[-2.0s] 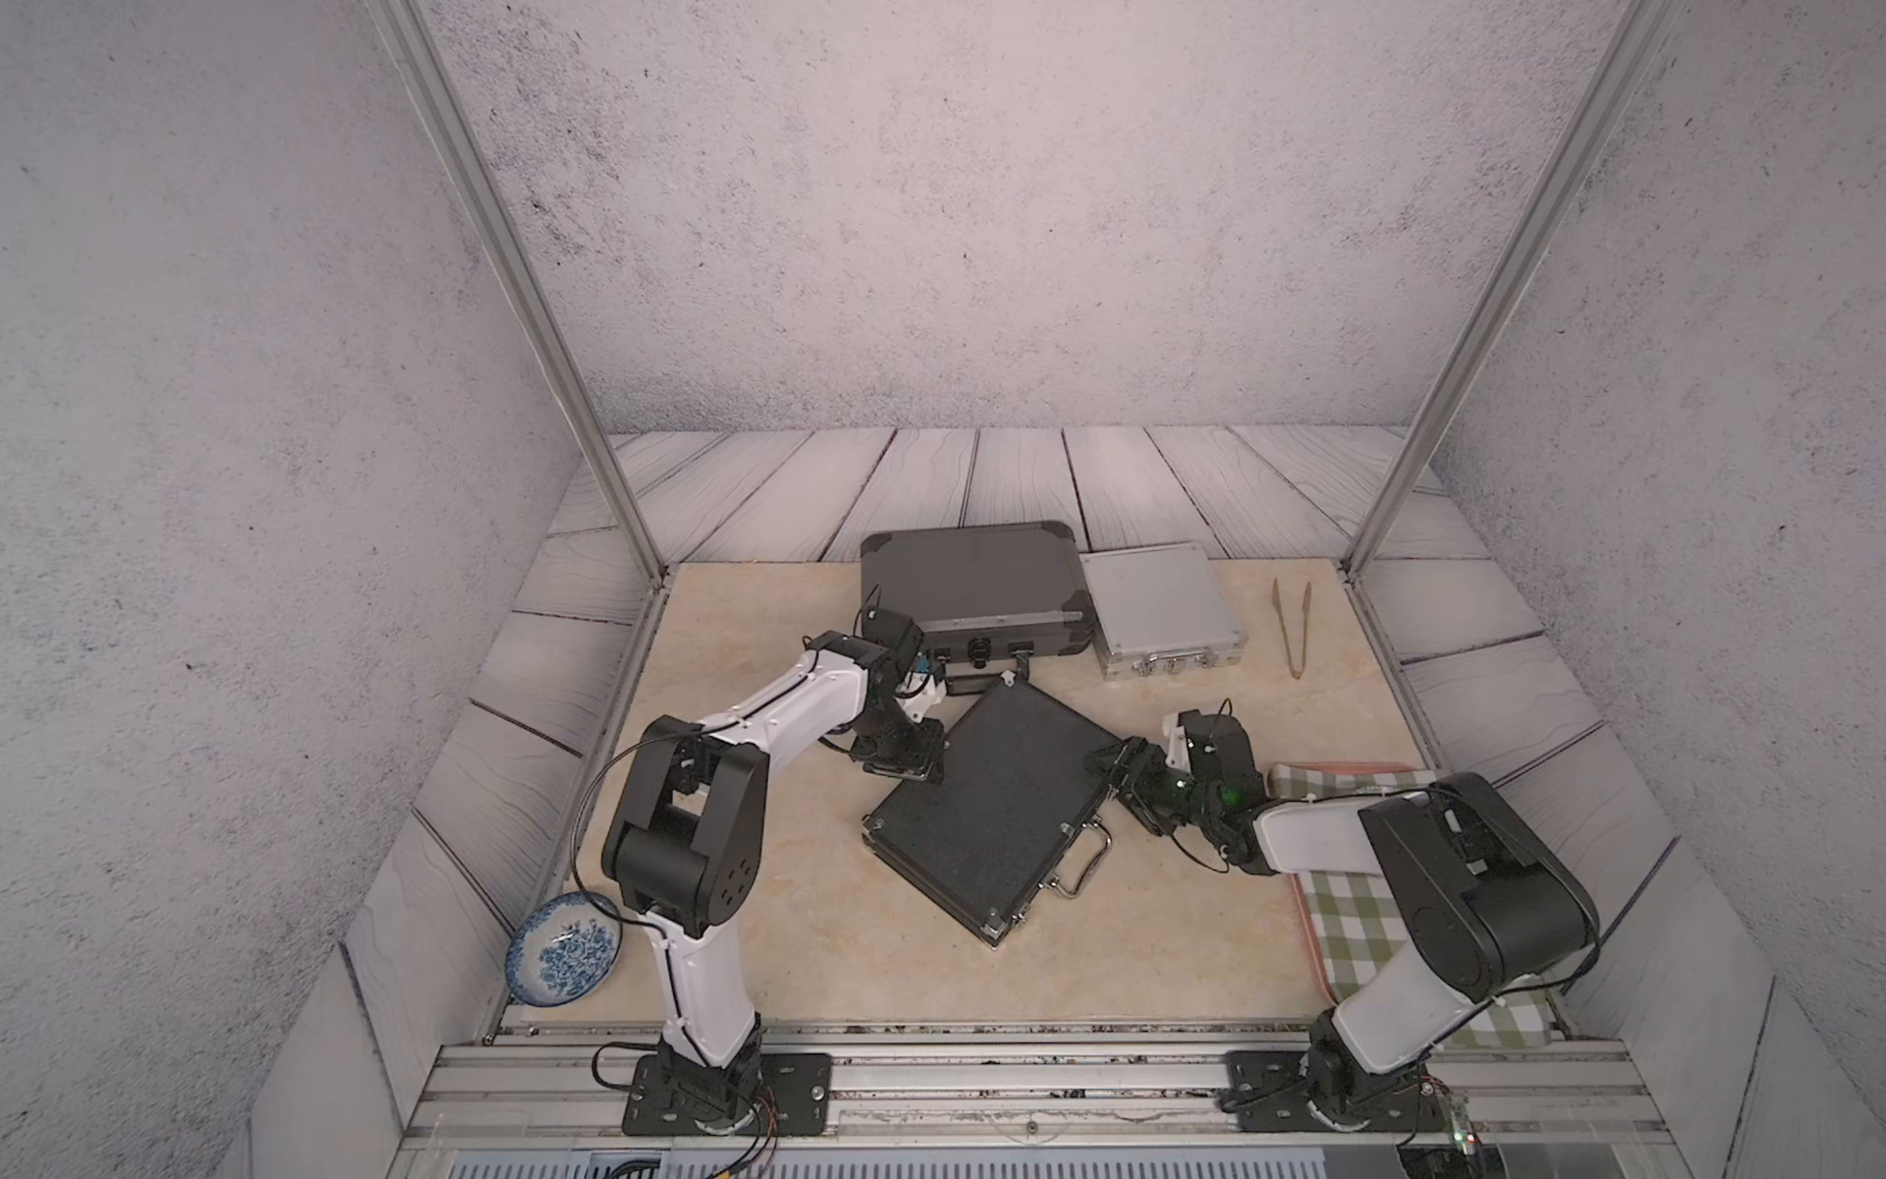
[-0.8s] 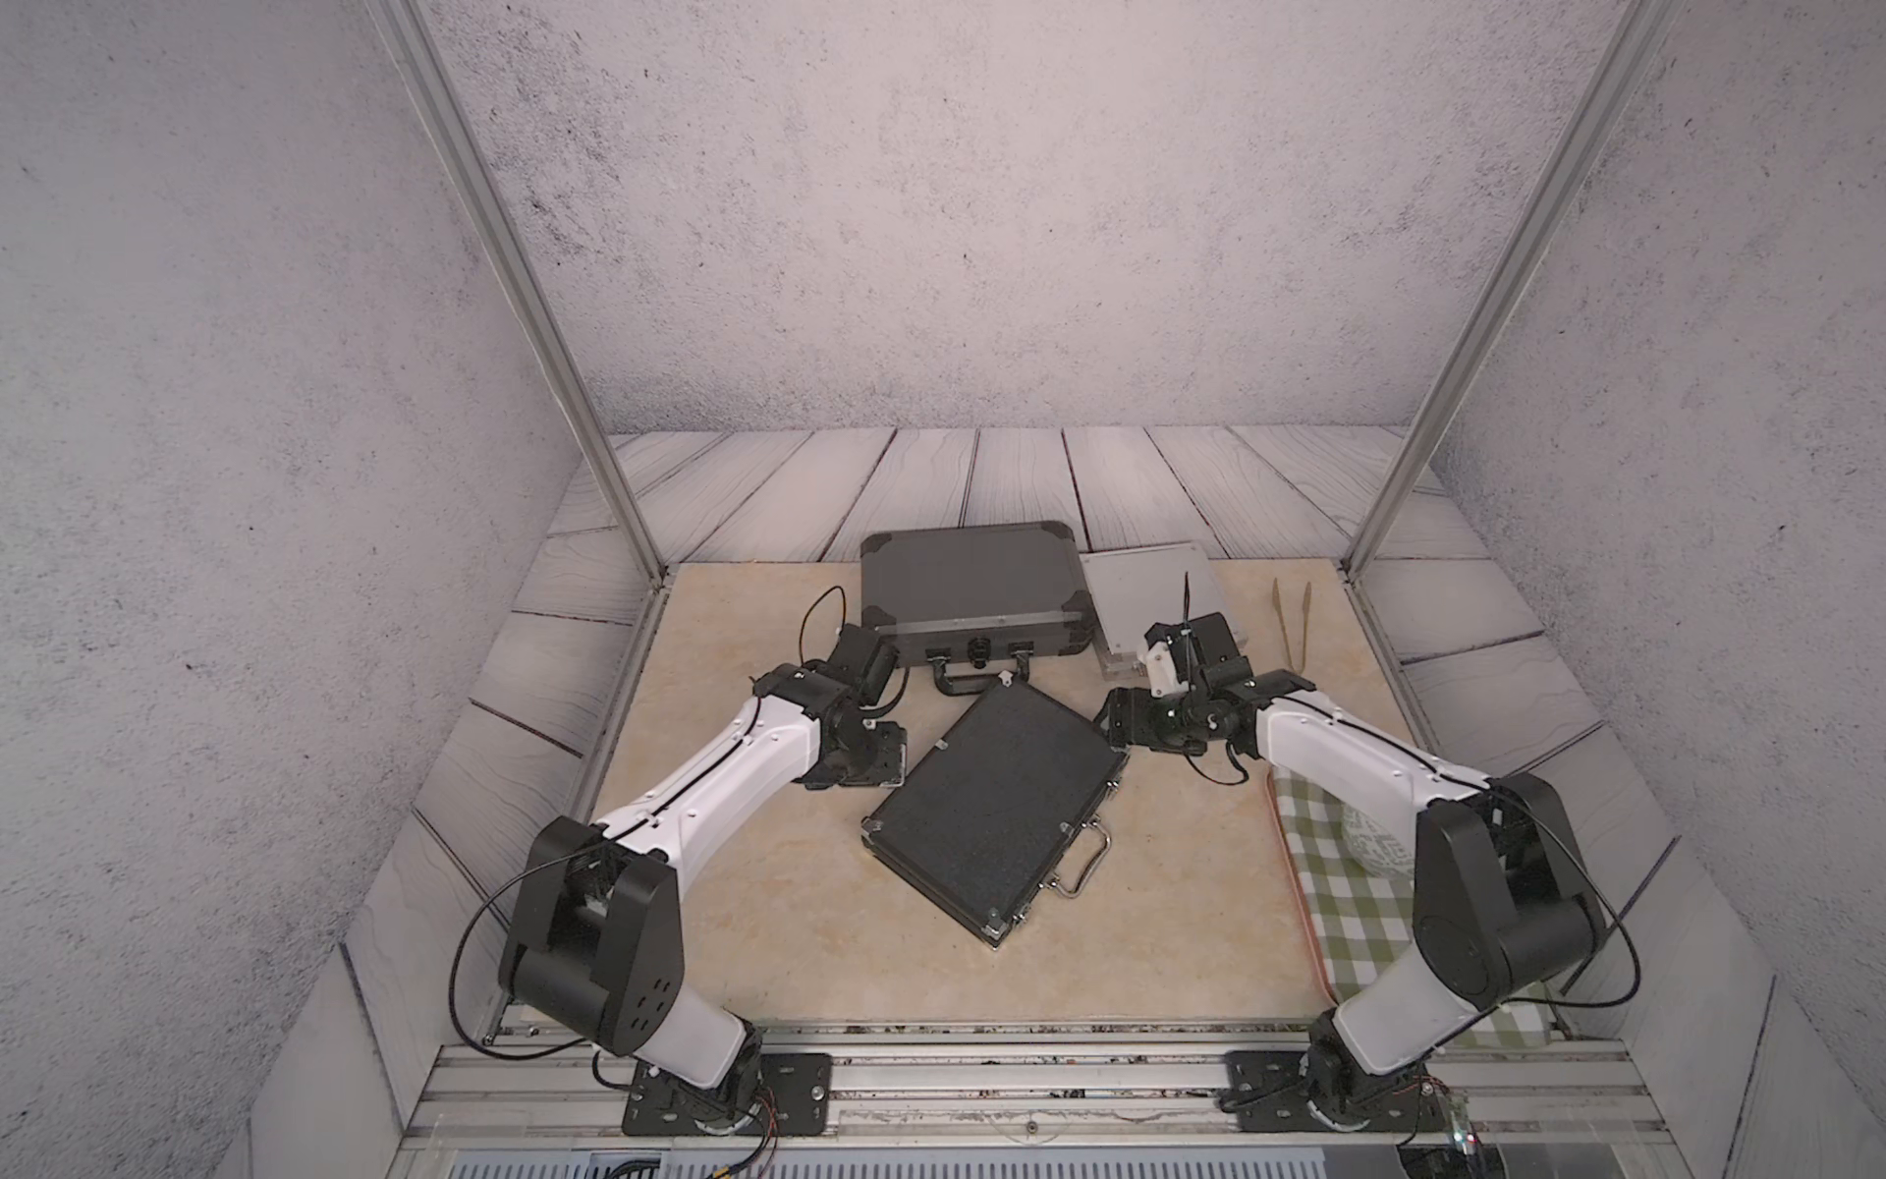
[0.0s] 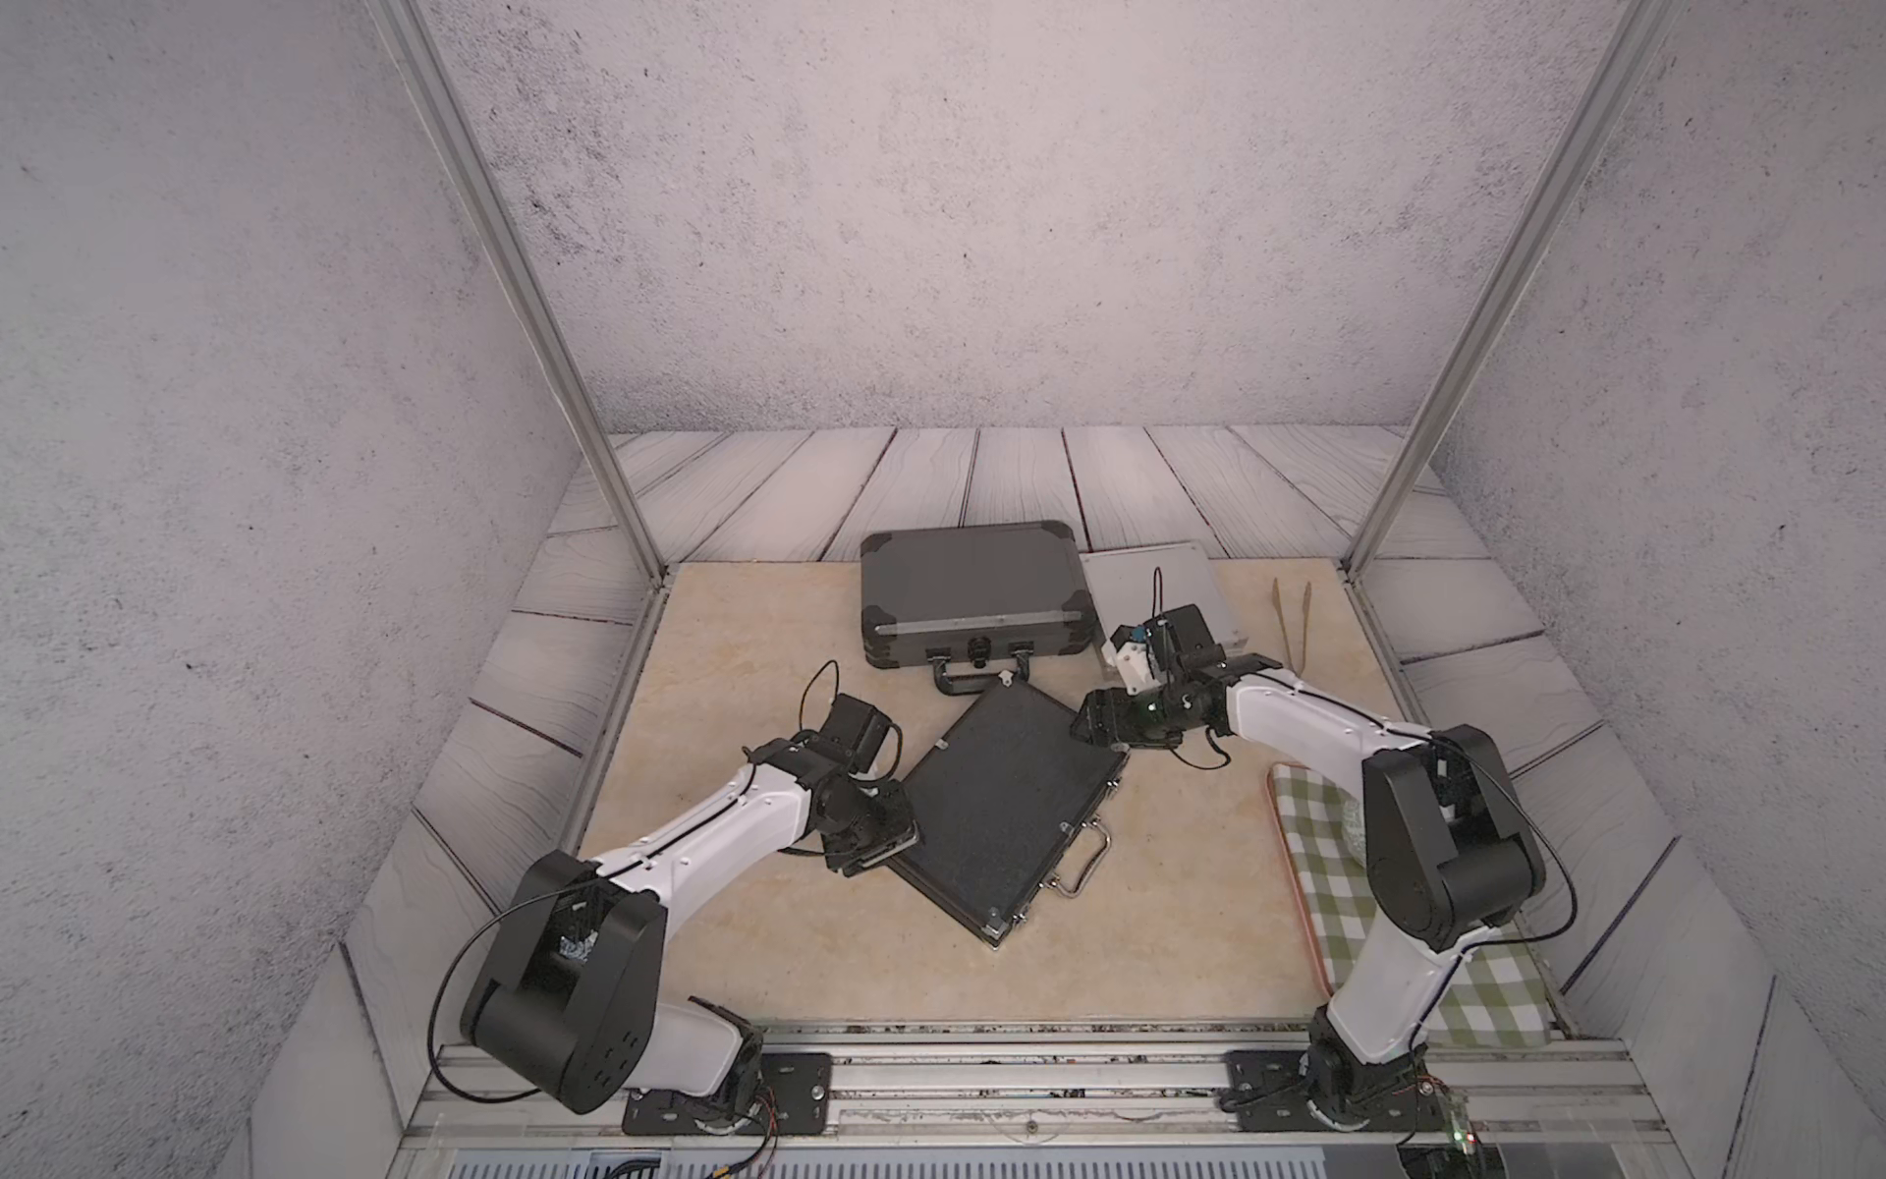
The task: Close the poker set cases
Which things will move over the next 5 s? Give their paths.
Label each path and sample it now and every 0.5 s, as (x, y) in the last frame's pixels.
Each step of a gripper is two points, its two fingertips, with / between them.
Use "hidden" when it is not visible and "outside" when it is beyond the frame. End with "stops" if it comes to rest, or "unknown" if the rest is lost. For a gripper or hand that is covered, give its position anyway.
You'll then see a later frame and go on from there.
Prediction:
robot's left gripper: (889, 858)/(923, 841) (881, 850)/(914, 837) (883, 738)/(923, 731) (894, 695)/(932, 690) (905, 719)/(940, 714) (908, 717)/(941, 713) (908, 719)/(941, 715) (915, 727)/(946, 724) stops
robot's right gripper: (1071, 731)/(1115, 734) (1097, 763)/(1155, 781) (1086, 757)/(1131, 795) (1081, 749)/(1118, 792) (1077, 751)/(1110, 795) (1083, 761)/(1125, 800) (1081, 758)/(1115, 792) (1076, 756)/(1101, 789) stops

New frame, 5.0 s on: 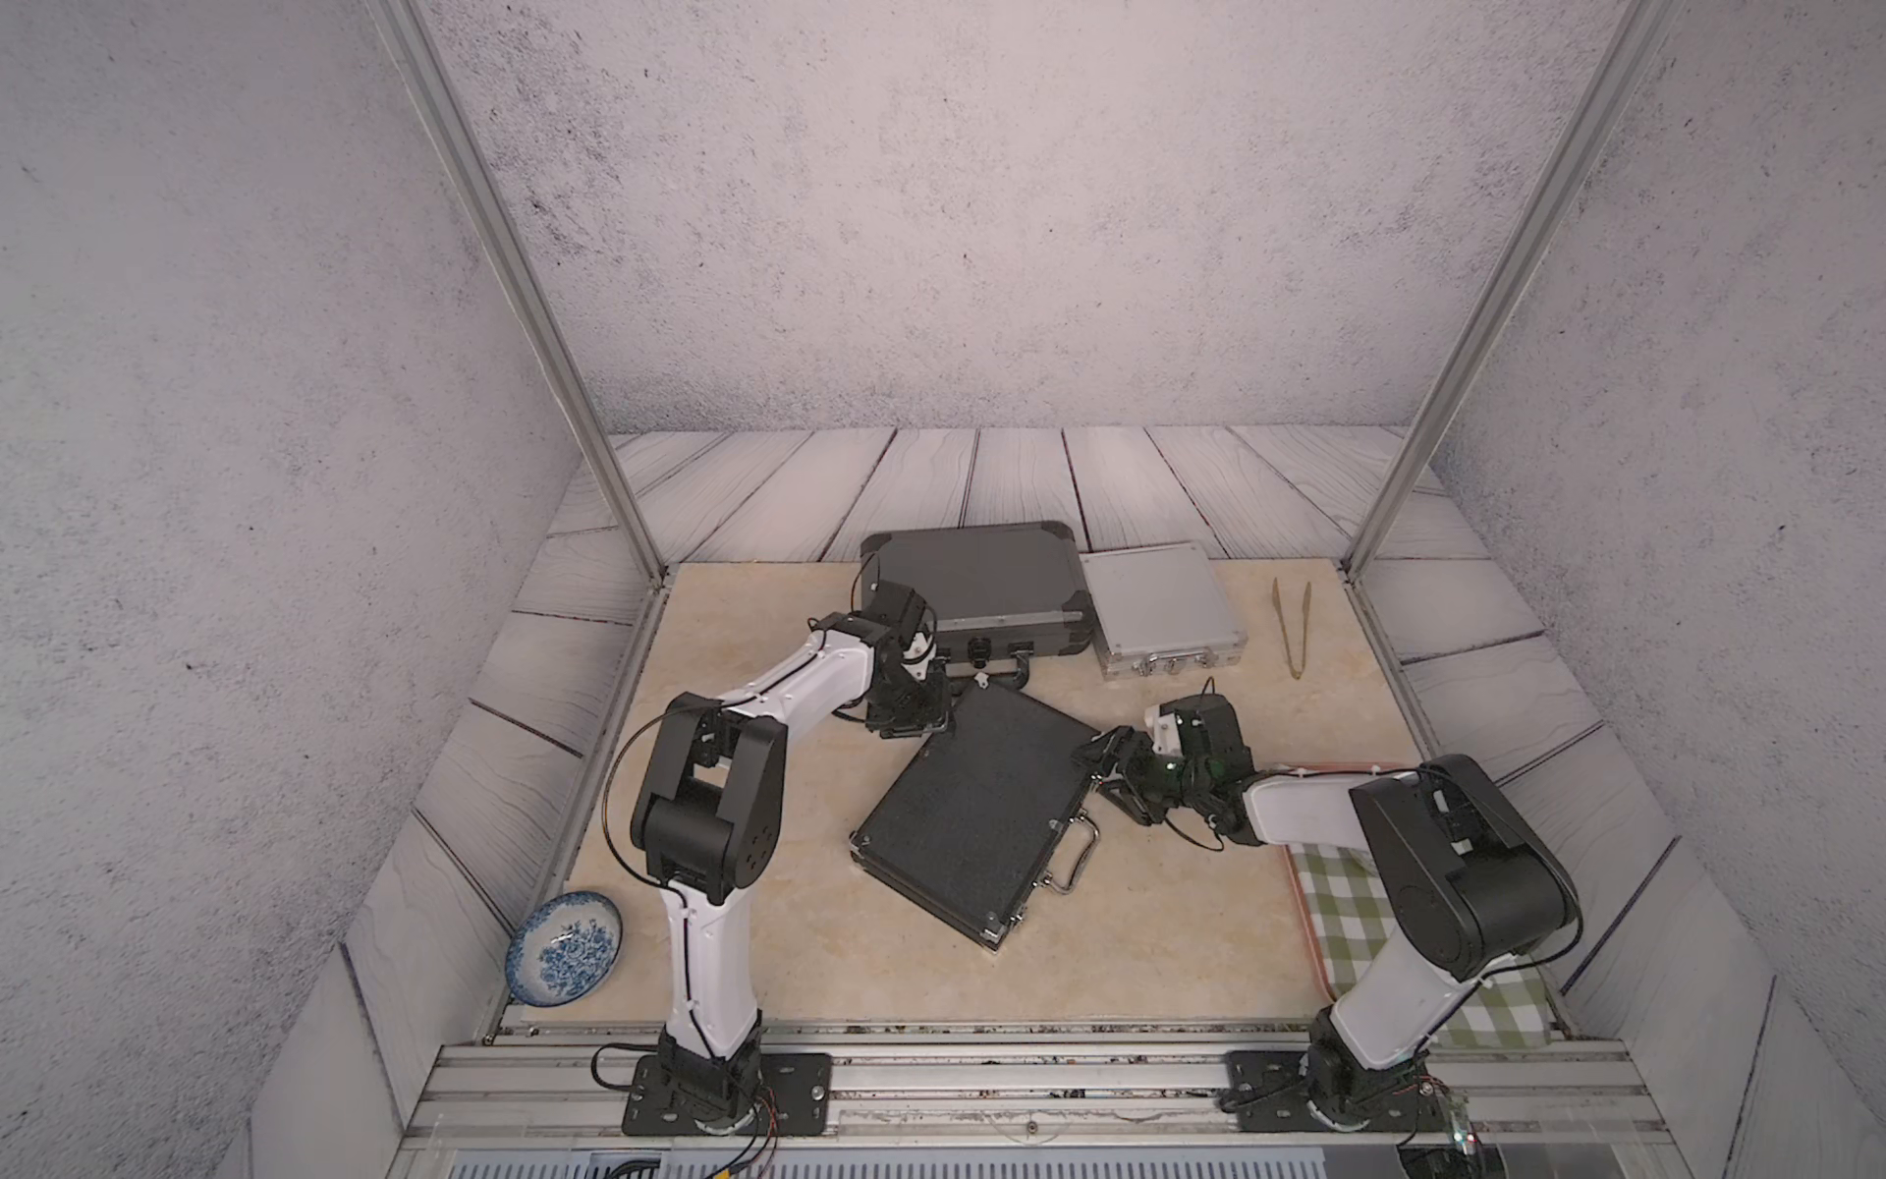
black poker case with silver handle: (981, 811) (972, 811) (972, 811) (972, 811) (982, 811) (990, 811) (990, 811) (990, 811) (990, 808) (994, 798) (996, 775)
robot's left gripper: (923, 731)/(952, 727) (925, 729)/(953, 726) (887, 720)/(931, 716) (842, 825)/(883, 819) (864, 861)/(881, 857) (853, 863)/(871, 861) (912, 916)/(912, 916) (908, 922)/(908, 922) (883, 903)/(883, 903) (860, 852)/(860, 852) (877, 767)/(877, 767)
robot's right gripper: (1073, 754)/(1096, 787) (1065, 748)/(1084, 781) (1083, 729)/(1121, 760) (1070, 678)/(1115, 693) (1050, 694)/(1093, 707) (1046, 705)/(1089, 716) (1047, 708)/(1090, 719) (1047, 710)/(1089, 719) (1050, 725)/(1089, 732) (1063, 766)/(1105, 773) (1069, 798)/(1113, 813)

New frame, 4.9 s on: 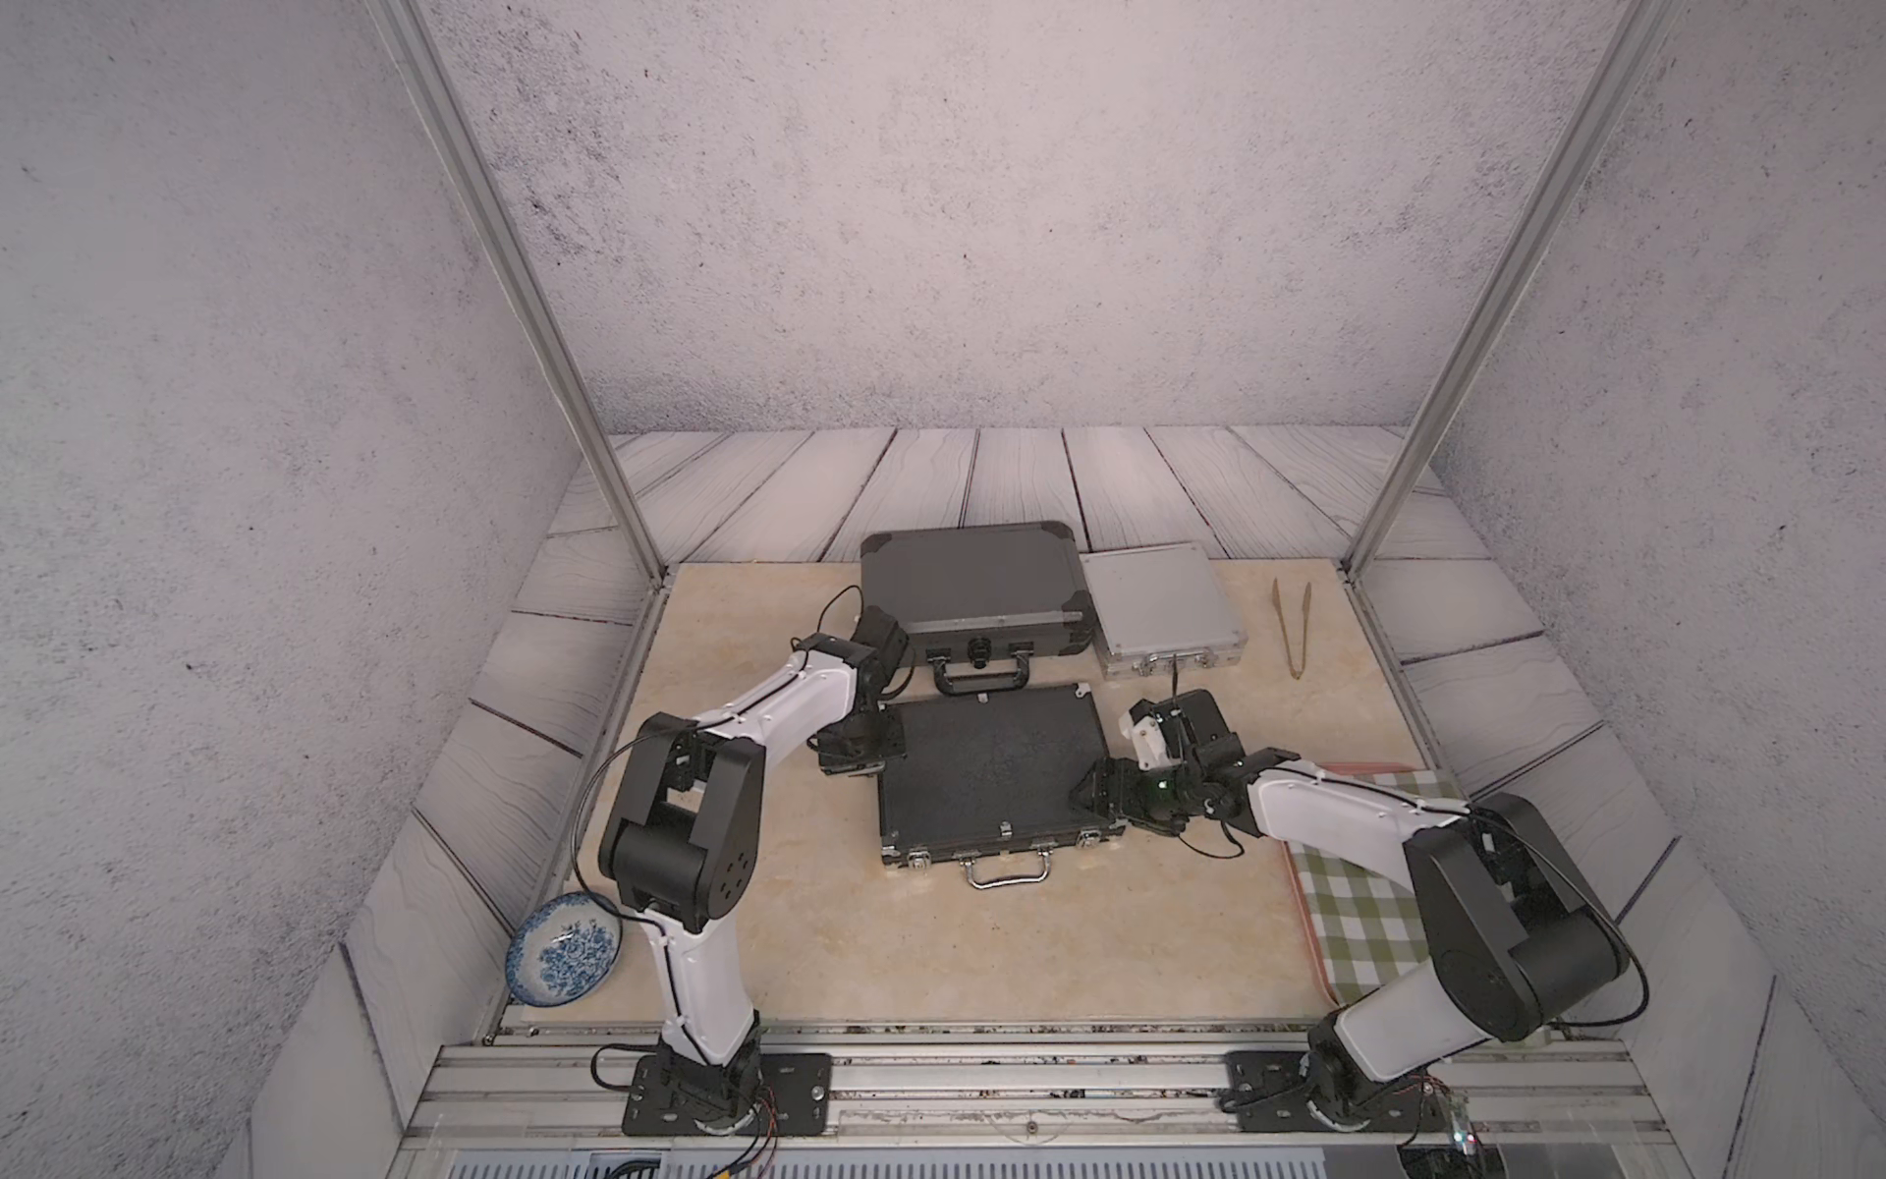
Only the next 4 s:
robot's left gripper: (875, 772)/(875, 772) (877, 761)/(877, 761) (875, 742)/(875, 742) (872, 739)/(872, 739) (792, 690)/(864, 678) (710, 714)/(786, 708) (703, 728)/(776, 719) stops
robot's right gripper: (1068, 800)/(1113, 813) (1065, 788)/(1111, 804) (1061, 760)/(1103, 776) (1065, 748)/(1112, 763) (1155, 694)/(1223, 704) (1266, 700)/(1345, 717) (1258, 722)/(1332, 738) (1249, 713)/(1322, 725) (1245, 712)/(1318, 722)

